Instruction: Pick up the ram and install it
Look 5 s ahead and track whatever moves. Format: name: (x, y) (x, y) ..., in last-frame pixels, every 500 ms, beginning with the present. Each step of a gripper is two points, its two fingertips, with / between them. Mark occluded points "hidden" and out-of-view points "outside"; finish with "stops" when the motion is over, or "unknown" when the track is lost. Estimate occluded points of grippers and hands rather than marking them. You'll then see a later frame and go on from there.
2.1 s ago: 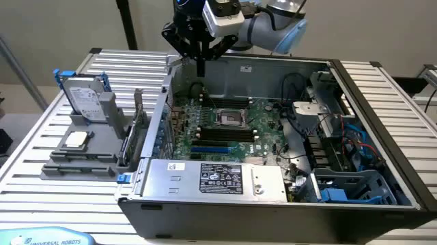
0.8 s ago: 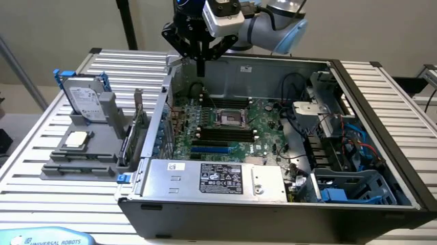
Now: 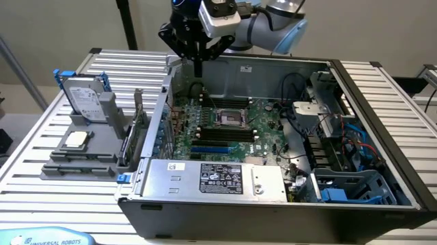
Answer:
gripper: (199, 74)/(199, 74) (189, 76)/(188, 76) (177, 78)/(176, 78) (165, 81)/(164, 81) (152, 84)/(152, 84) (141, 87)/(140, 87) (129, 90)/(129, 90) (115, 93)/(114, 93) (101, 94)/(100, 94) (87, 94)/(87, 94) (74, 94)/(74, 94)

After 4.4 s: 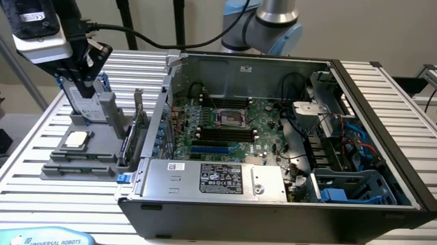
gripper: (90, 94)/(90, 94) (77, 94)/(76, 94) (63, 95)/(63, 95) (50, 96)/(50, 96) (41, 96)/(41, 96) stops

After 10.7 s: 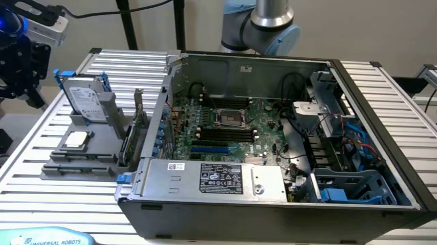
gripper: (37, 104)/(37, 104) (37, 105)/(36, 105) (36, 105)/(36, 106) (36, 106)/(35, 106) (37, 107)/(37, 107) (42, 108)/(42, 109) (48, 109)/(45, 113) (54, 109)/(45, 119) (56, 113)/(48, 123) (57, 117)/(50, 127) (59, 121)/(52, 132)

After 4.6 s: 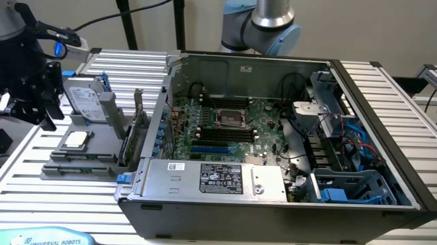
gripper: (58, 118)/(50, 128) (59, 122)/(52, 133) (62, 126)/(55, 137) (64, 129)/(57, 140) (66, 133)/(60, 144) (68, 137)/(62, 148) (69, 141)/(63, 152) (71, 145)/(65, 156) (72, 148)/(66, 159) (74, 152)/(68, 163) (75, 155)/(69, 166)

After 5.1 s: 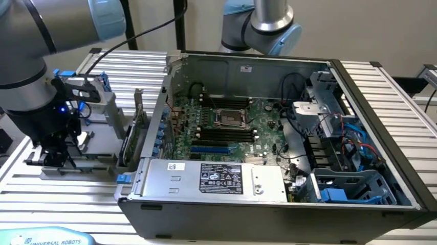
gripper: (75, 156)/(70, 167) (77, 158)/(72, 169) (79, 160)/(74, 171) (80, 161)/(75, 172) (82, 162)/(77, 173) (83, 163)/(78, 174) (82, 163)/(78, 174) (81, 163)/(77, 174) (81, 164)/(77, 174) (80, 165)/(78, 172) (80, 167)/(79, 170)

